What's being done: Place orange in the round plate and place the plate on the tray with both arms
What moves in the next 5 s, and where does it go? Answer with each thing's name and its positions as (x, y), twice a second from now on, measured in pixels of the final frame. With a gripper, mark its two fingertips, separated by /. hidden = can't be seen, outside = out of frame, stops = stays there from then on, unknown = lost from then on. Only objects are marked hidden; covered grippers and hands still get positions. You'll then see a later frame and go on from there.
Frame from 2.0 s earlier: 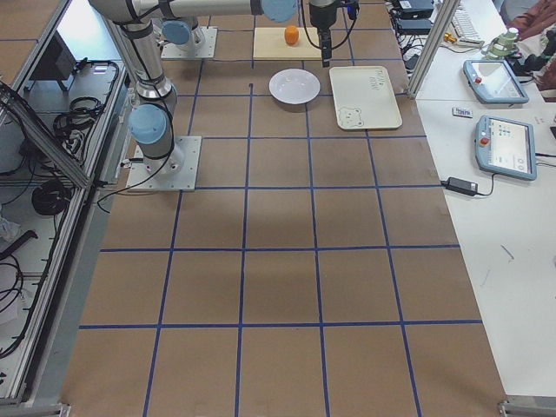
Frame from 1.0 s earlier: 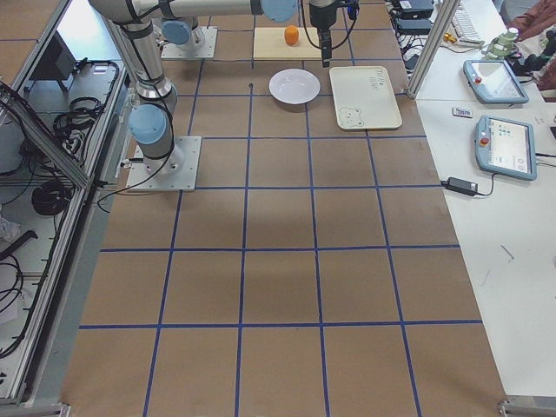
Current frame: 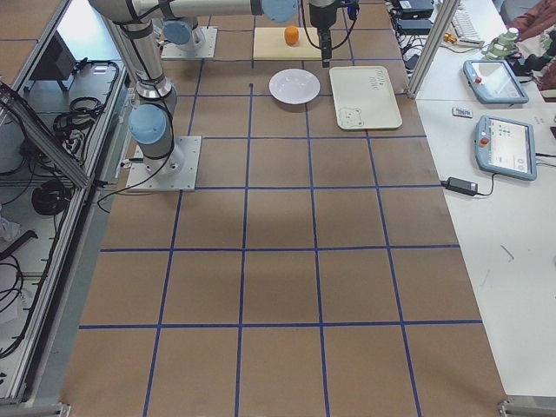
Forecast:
orange: (292, 36) (292, 36) (292, 36) (292, 36) (294, 40) (298, 55) (301, 70) (300, 78) (299, 83) stops
robot's left gripper: outside outside/(294, 8) (293, 20)/(294, 32) (289, 27)/(290, 38) (294, 29)/(295, 38) (301, 35)/(303, 44) (298, 64)/(302, 72) (292, 72)/(297, 82) (301, 48)/(308, 59) (304, 5)/(311, 15) outside
robot's right gripper: (323, 50)/(326, 67) (323, 50)/(326, 67) (323, 50)/(326, 67) (323, 50)/(326, 67) (323, 50)/(326, 67) (324, 49)/(327, 67) (328, 53)/(331, 71) (332, 46)/(335, 64) (329, 57)/(330, 76) (323, 67)/(322, 88) (307, 82)/(307, 103)

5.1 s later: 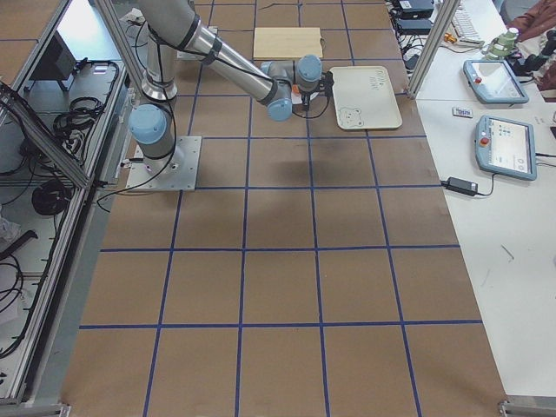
orange: (299, 83) hidden hidden hidden hidden hidden (360, 69) hidden hidden hidden (364, 84)
white round plate: (295, 86) (295, 86) (296, 84) (298, 83) (300, 81) (327, 77) (354, 74) (364, 83) (371, 91) stops
robot's right gripper: (305, 84)/(305, 105) (300, 89)/(298, 110) (297, 90)/(295, 109) (296, 97)/(296, 102) (300, 95)/(300, 96) (322, 86)/(322, 88) (356, 89)/(356, 90) (369, 100)/(368, 102) (372, 100)/(370, 110) (384, 108)/(382, 129) (372, 100)/(373, 119)

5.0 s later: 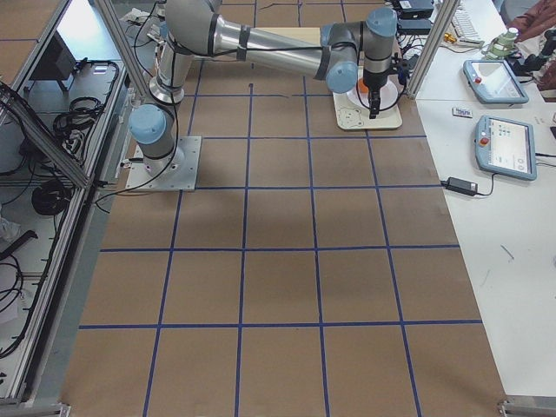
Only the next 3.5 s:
robot's right gripper: (372, 100)/(373, 119) (341, 63)/(344, 80) (330, 50)/(333, 67) (330, 45)/(333, 62) stops

